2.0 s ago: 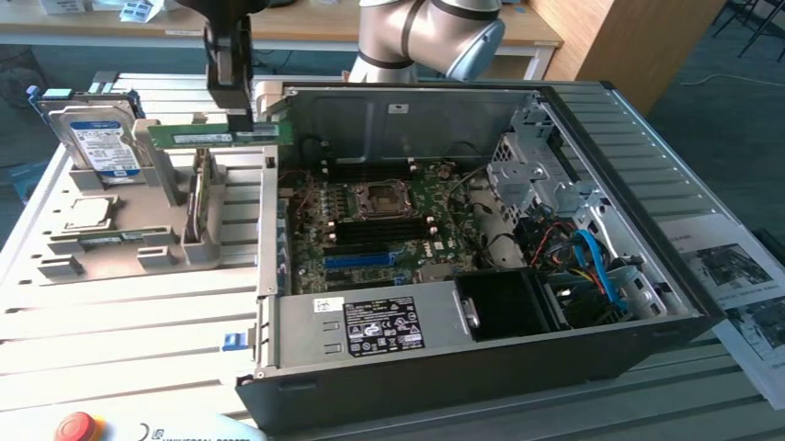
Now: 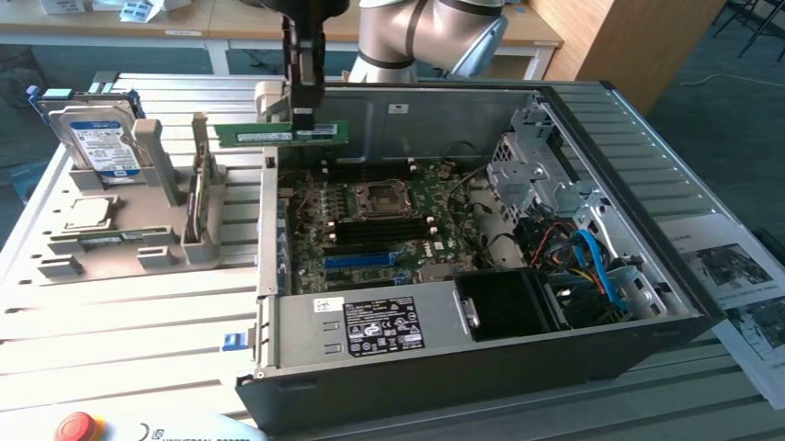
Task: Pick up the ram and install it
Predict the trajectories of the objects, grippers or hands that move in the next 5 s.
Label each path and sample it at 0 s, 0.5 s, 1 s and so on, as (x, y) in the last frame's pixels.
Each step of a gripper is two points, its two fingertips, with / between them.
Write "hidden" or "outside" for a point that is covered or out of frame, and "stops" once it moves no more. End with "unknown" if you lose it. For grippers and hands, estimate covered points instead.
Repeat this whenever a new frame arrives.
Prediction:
green RAM stick: (282, 134) (298, 134) (313, 134) (328, 133) (343, 132) (360, 132) (376, 132) (393, 132) (395, 136) (395, 140) (394, 144)
gripper: (302, 130)/(302, 131) (317, 129)/(317, 130) (332, 129)/(332, 130) (348, 129)/(348, 130) (363, 128)/(363, 129) (407, 127)/(407, 128) (414, 127)/(414, 128) (414, 127)/(414, 128) (413, 130)/(414, 131) (412, 135)/(413, 136) (412, 140)/(412, 141)

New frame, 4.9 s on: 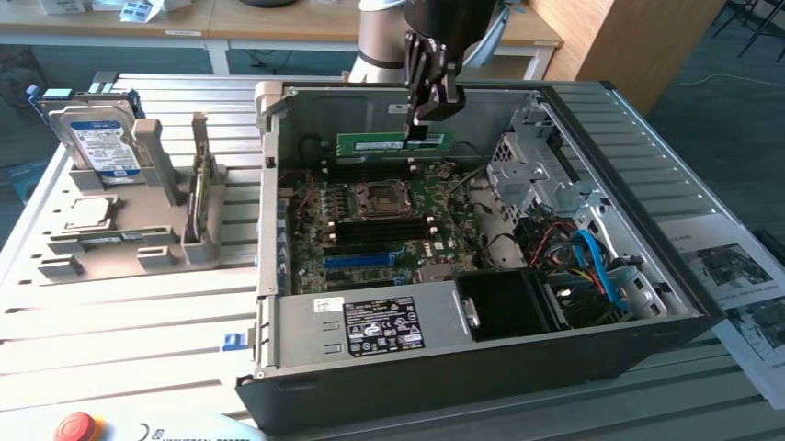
green RAM stick: (394, 143) (393, 149) (392, 151) (392, 151) (392, 151) (392, 151) (392, 155) (391, 160) (391, 165) (390, 170) (390, 175)
gripper: (412, 139)/(412, 140) (411, 143)/(411, 145) (411, 144)/(411, 145) (411, 144)/(411, 145) (411, 144)/(411, 145) (411, 144)/(411, 145) (410, 148)/(410, 149) (409, 154)/(409, 155) (408, 160)/(408, 161) (407, 166)/(407, 167) (406, 171)/(406, 172)

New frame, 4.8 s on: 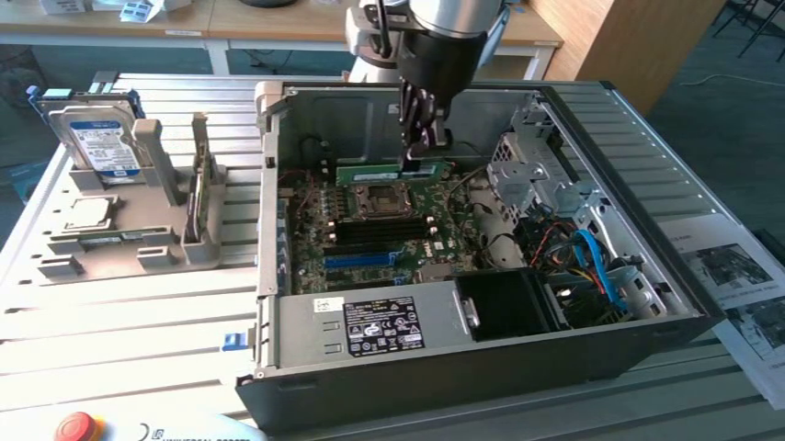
green RAM stick: (390, 173) (389, 179) (389, 182) (389, 183) (389, 183) (389, 184) (389, 185) (388, 188) (387, 191) (387, 195) (386, 198)
gripper: (406, 169)/(407, 170) (405, 175)/(406, 176) (405, 178)/(405, 179) (405, 178)/(405, 179) (405, 179)/(405, 180) (405, 179)/(405, 180) (405, 179)/(405, 180) (404, 183)/(404, 184) (403, 188)/(403, 189) (402, 191)/(403, 192) (402, 194)/(402, 195)

